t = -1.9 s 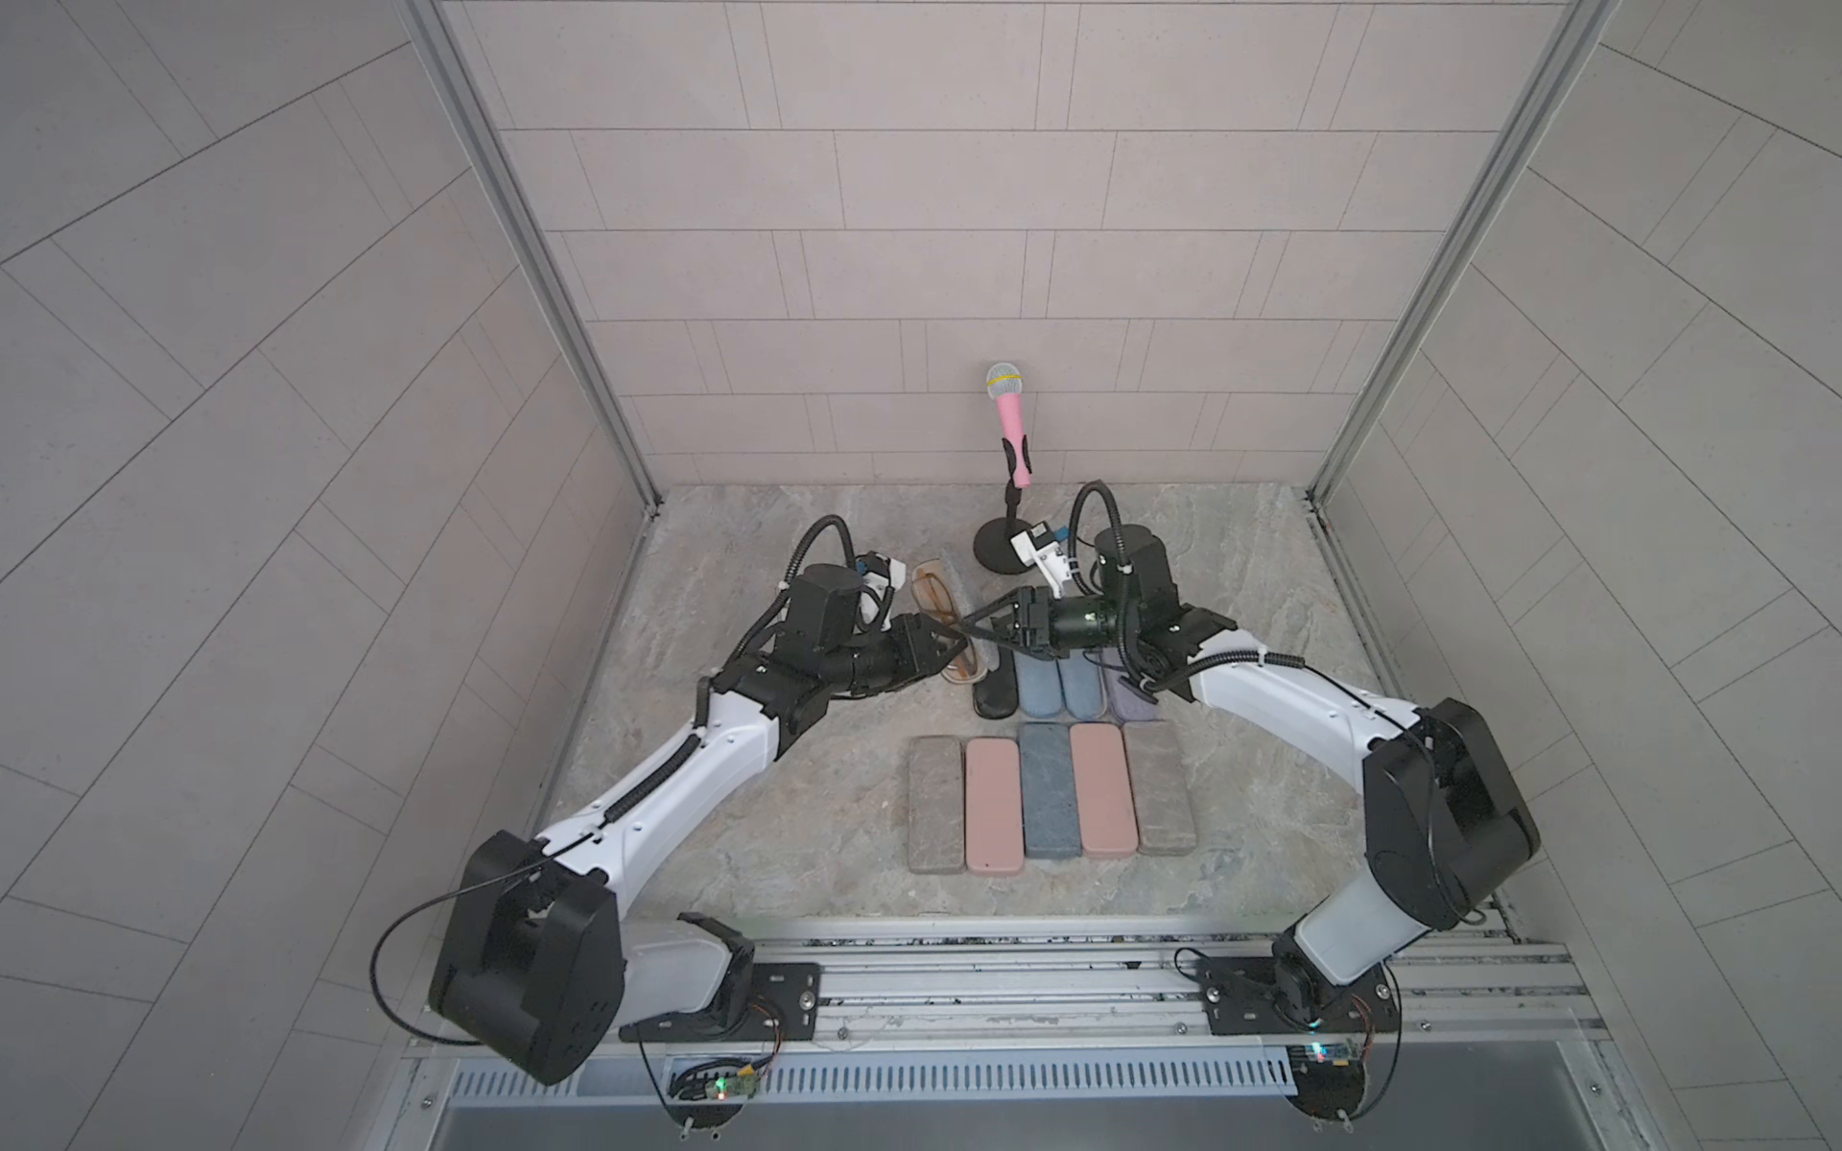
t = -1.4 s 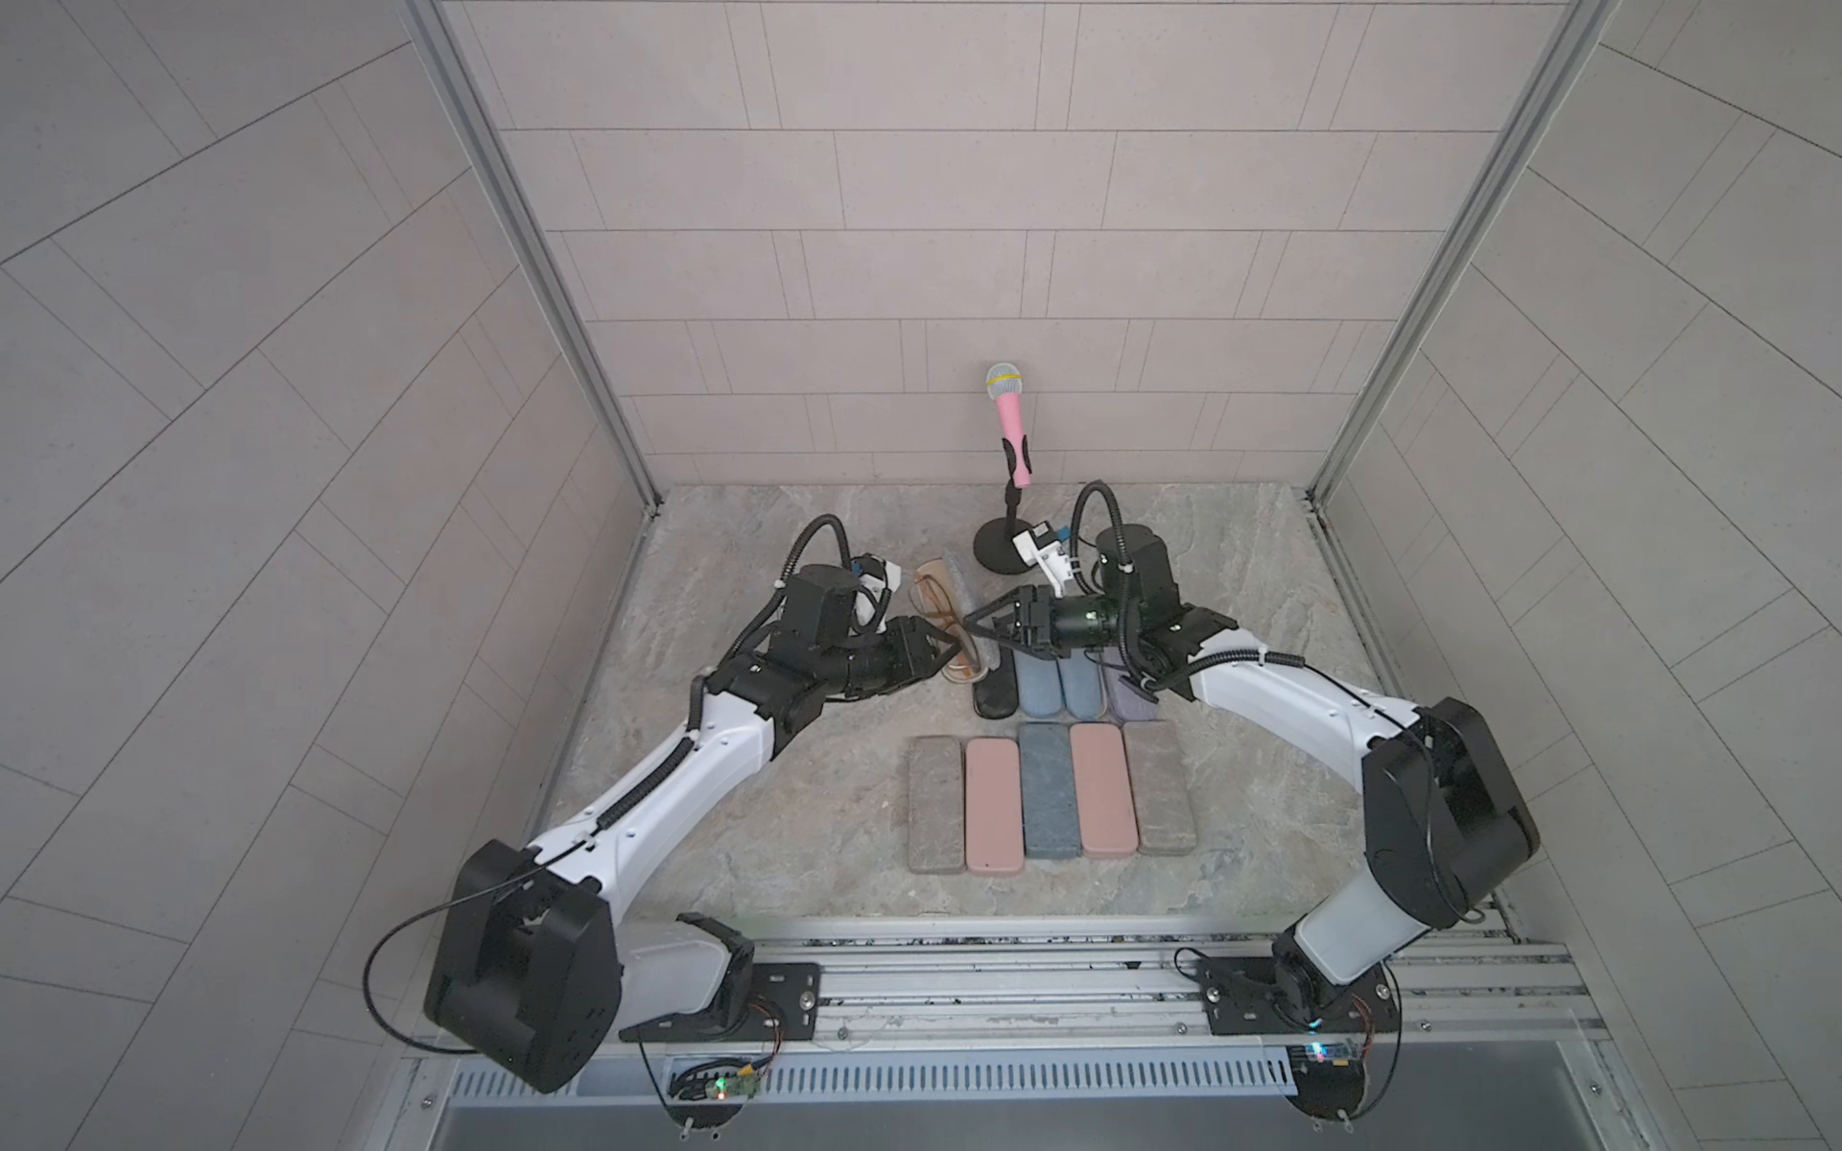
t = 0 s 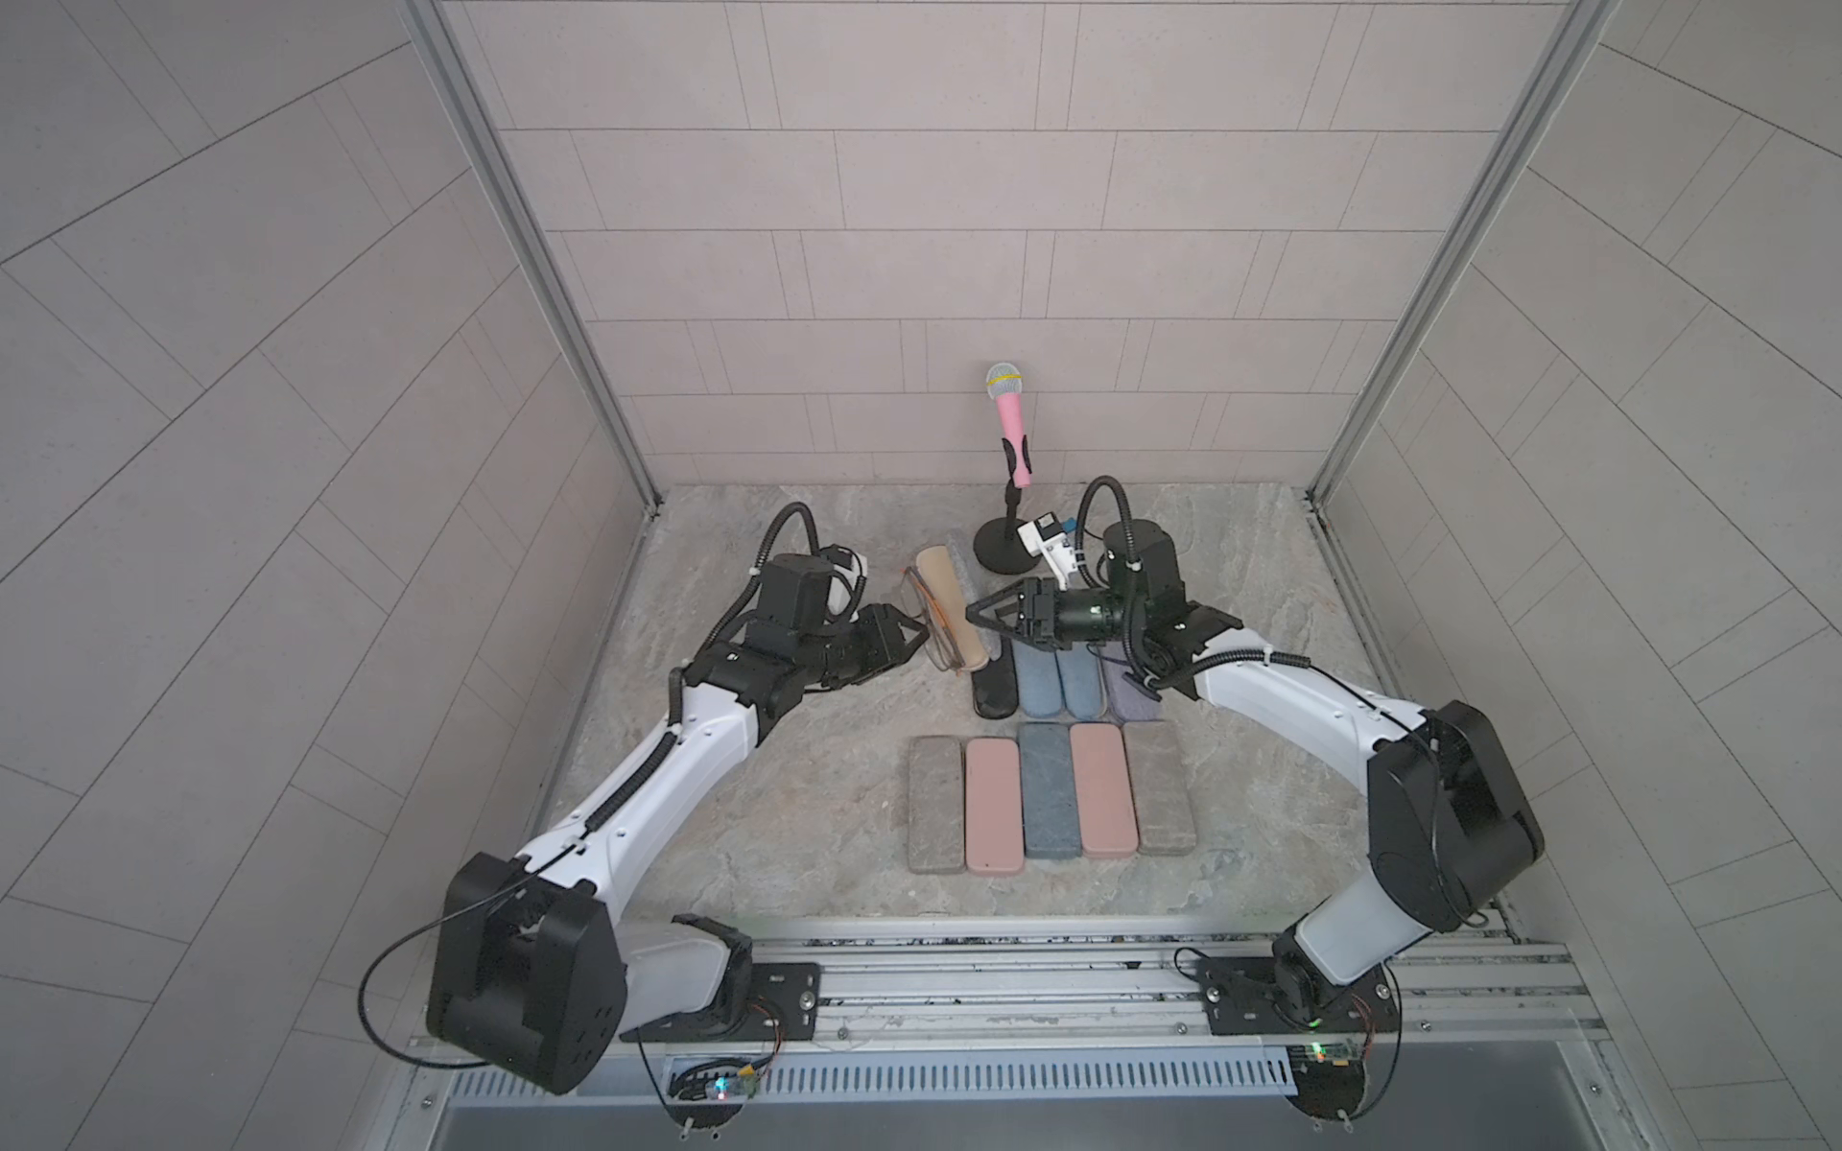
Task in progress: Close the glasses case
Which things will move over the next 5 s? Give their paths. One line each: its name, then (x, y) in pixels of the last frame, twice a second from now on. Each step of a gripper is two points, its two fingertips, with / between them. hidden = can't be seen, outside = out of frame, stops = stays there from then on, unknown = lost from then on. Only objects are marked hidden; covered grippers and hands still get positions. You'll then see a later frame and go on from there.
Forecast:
gray oval glasses case with tan lining: (944, 610) (937, 615) (931, 620) (926, 623) (922, 624) (919, 629) (913, 630) (907, 627) (901, 623) (895, 622) (886, 625)
left gripper: (930, 630)/(924, 639) (931, 624)/(925, 632) (932, 617)/(926, 626) (930, 616)/(924, 624) (927, 616)/(922, 624) (918, 609)/(912, 618) (901, 609)/(896, 618) (893, 618)/(887, 627) (888, 626)/(882, 634) (883, 630)/(877, 638) (874, 637)/(868, 646)
right gripper: (964, 607)/(967, 616) (955, 615)/(958, 624) (946, 623)/(949, 631) (938, 627)/(941, 635) (931, 630)/(934, 638) (925, 635)/(928, 643) (922, 634)/(924, 642) (919, 626)/(922, 635) stops

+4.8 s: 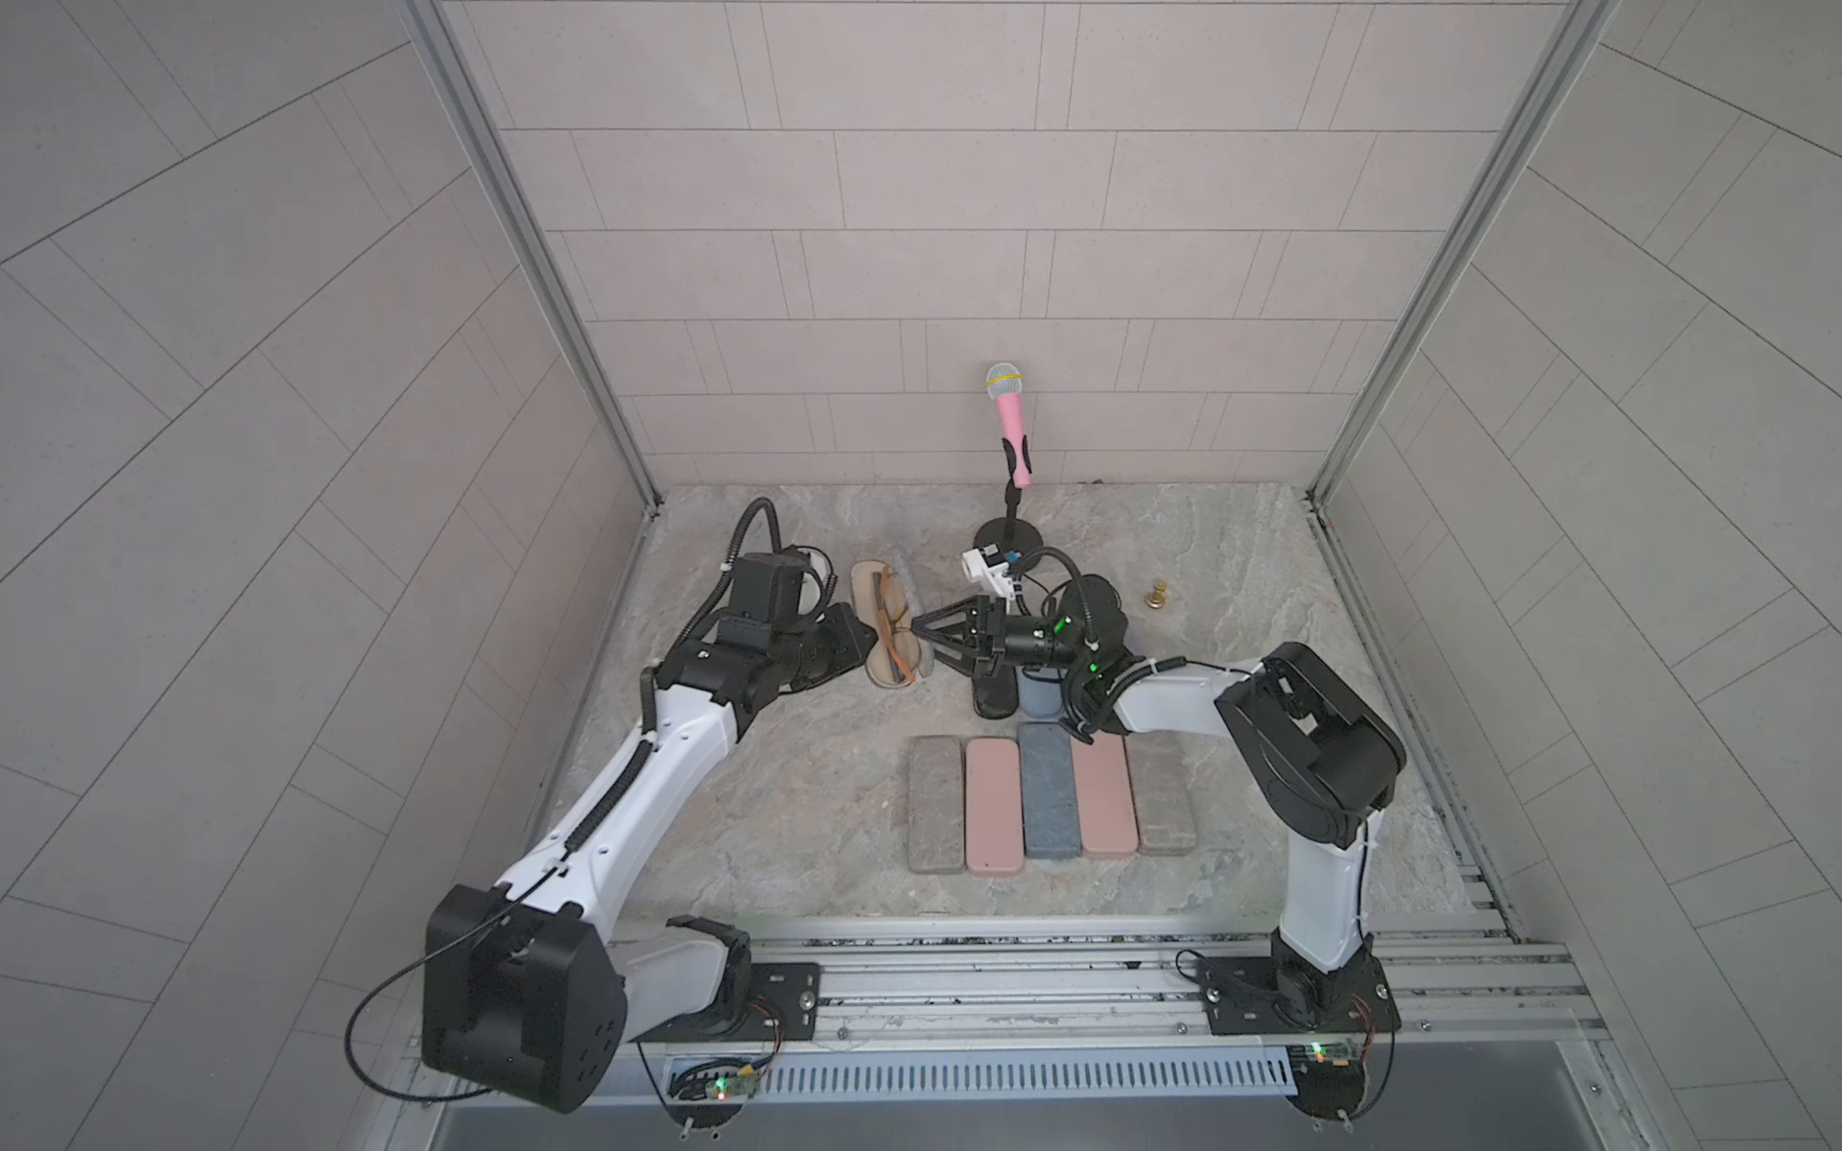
gray oval glasses case with tan lining: (889, 622) (882, 631) (873, 638) (862, 642) (850, 651) (844, 670) (847, 683) stops
left gripper: (878, 633)/(872, 642) (867, 644)/(861, 652) (858, 650)/(851, 658) (852, 648)/(843, 657) (851, 652)/(836, 660) (862, 670)/(843, 673) (875, 689)/(858, 686) (884, 693)/(866, 688) stops
right gripper: (910, 622)/(912, 630) (904, 634)/(907, 643) (908, 647)/(911, 656) (925, 662)/(930, 670) (940, 675)/(946, 684) (950, 684)/(956, 693) (956, 689)/(962, 698) stops

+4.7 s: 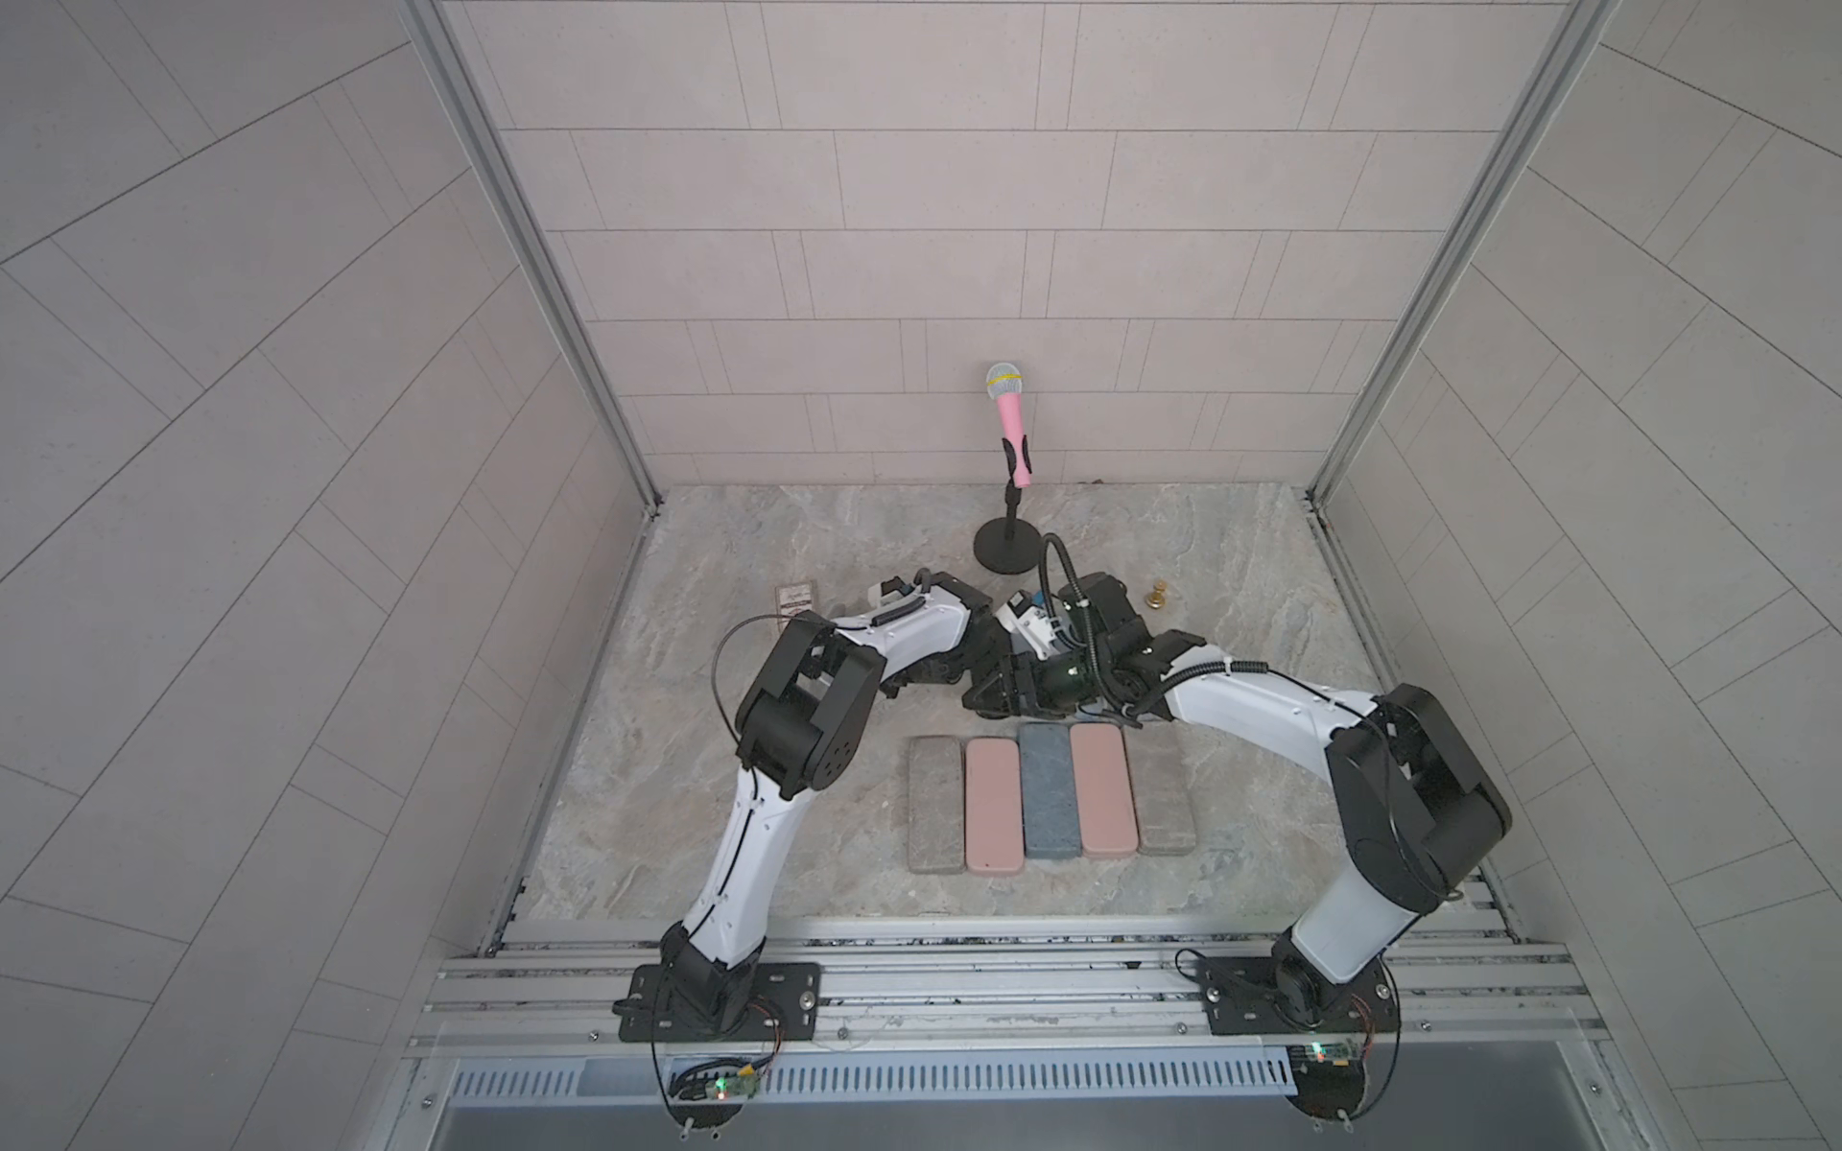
left gripper: (895, 693)/(881, 688) (887, 693)/(872, 688) (881, 696)/(866, 691) (887, 685)/(869, 682) (829, 670)/(812, 672) (773, 676)/(756, 679) (727, 744)/(712, 734) (717, 750)/(703, 738) stops
right gripper: (961, 696)/(967, 705) (961, 699)/(967, 708) (964, 702)/(970, 711) (958, 714)/(964, 722) (920, 718)/(929, 729) (881, 725)/(893, 737) (842, 732)/(856, 744) (831, 723)/(845, 735) stops

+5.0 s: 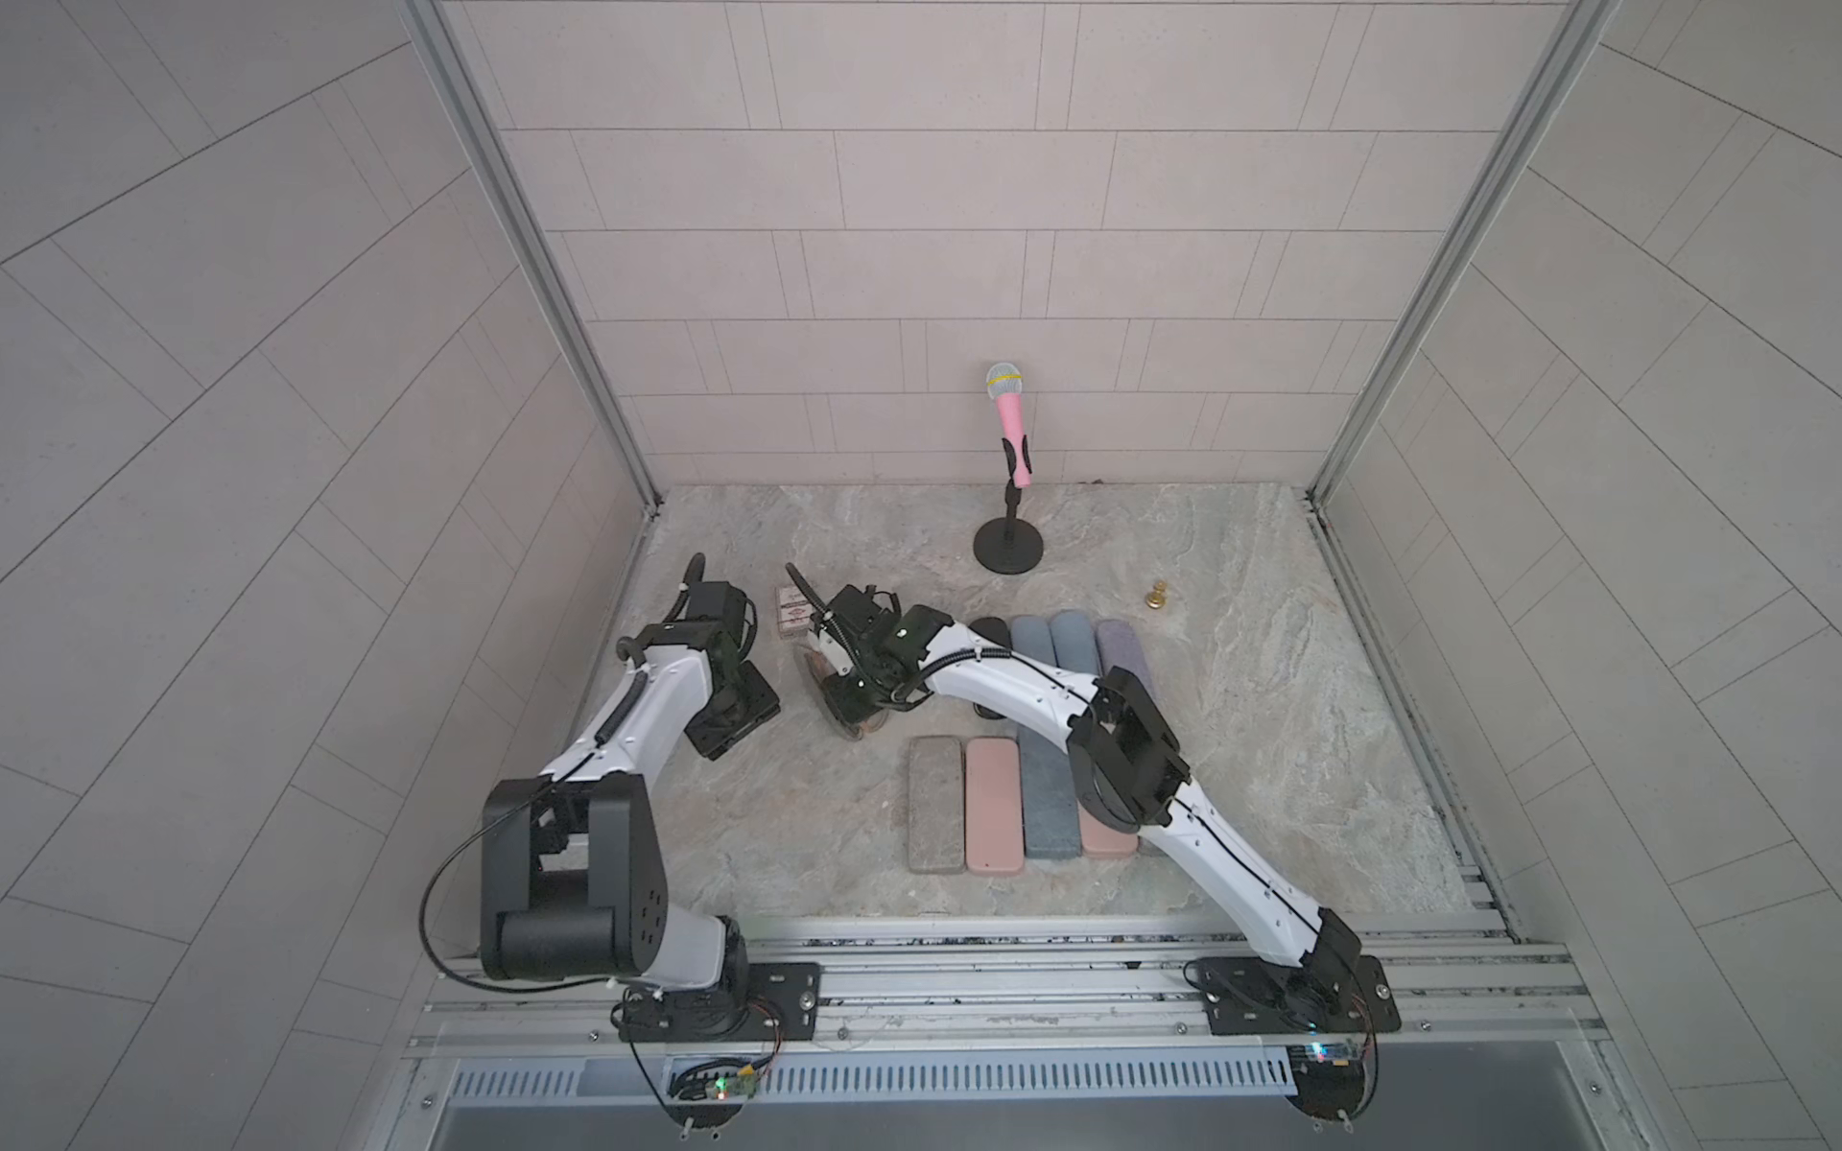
left gripper: (714, 757)/(699, 745) (715, 758)/(701, 747) (717, 760)/(702, 748) (717, 760)/(702, 748) (718, 760)/(704, 748) (719, 760)/(705, 748) (753, 755)/(739, 745) (783, 748)/(769, 739) (797, 731)/(783, 722) stops
right gripper: (832, 714)/(846, 722) (835, 712)/(849, 721) (838, 710)/(853, 719) (841, 706)/(855, 718) (842, 696)/(856, 707) (843, 685)/(858, 696) (872, 675)/(886, 687) (893, 670)/(907, 681) (881, 685)/(895, 693) stops

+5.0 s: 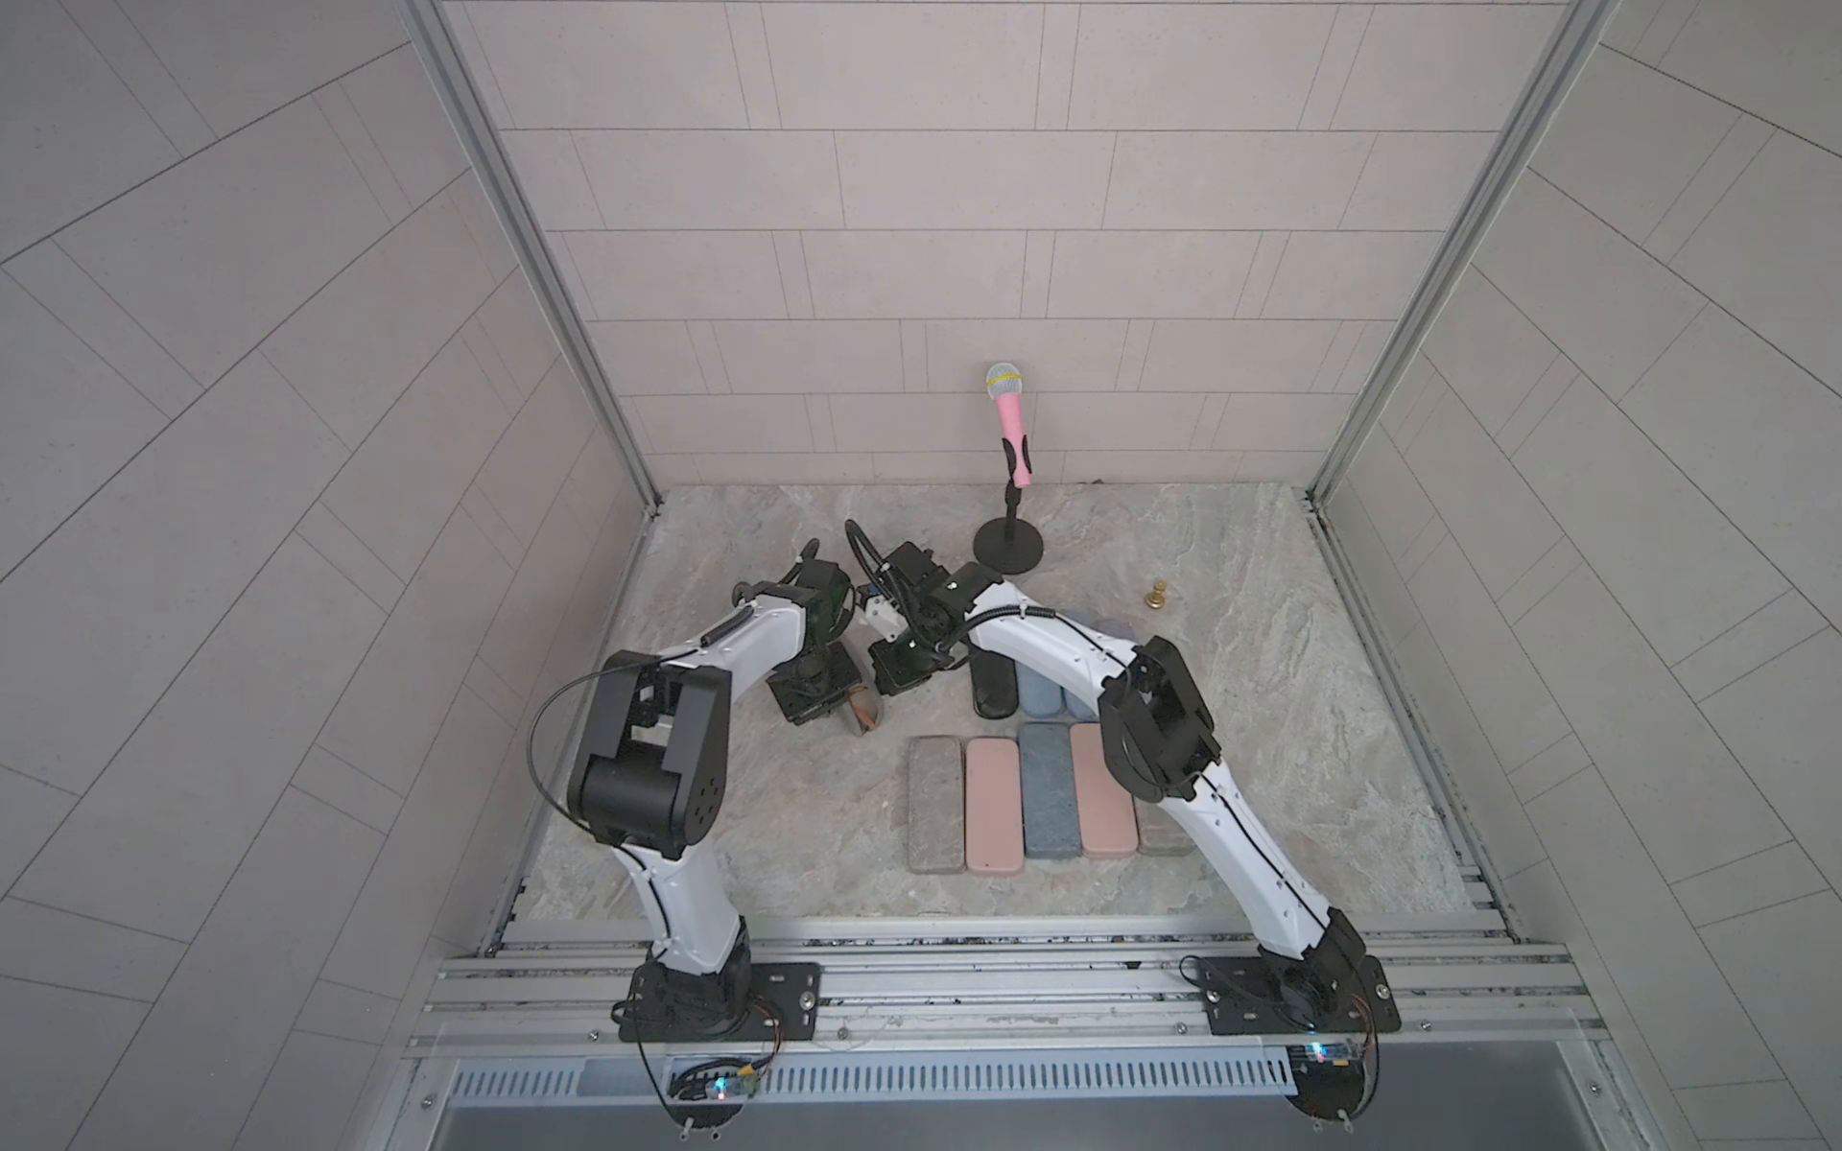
gray oval glasses case with tan lining: (849, 685) (872, 682) (895, 680) (904, 679) (904, 679) (904, 679) (929, 671) stops
left gripper: (806, 719)/(792, 711) (803, 705)/(789, 698) (801, 691)/(787, 684) (819, 695)/(805, 689) (835, 706)/(821, 700) (843, 700)/(829, 695) (873, 693)/(859, 687) (887, 691)/(872, 685) (869, 680)/(855, 676) (812, 669)/(796, 668) (759, 681)/(742, 681)
right gripper: (875, 685)/(889, 693) (901, 678)/(916, 687) (928, 670)/(942, 681) (1030, 666)/(1046, 672) (1118, 663)/(1136, 668) (1142, 671)/(1160, 677) (1134, 684)/(1151, 688) (1123, 688)/(1140, 692) (1146, 683)/(1163, 687) (1211, 694)/(1228, 695) (1251, 702)/(1268, 702)

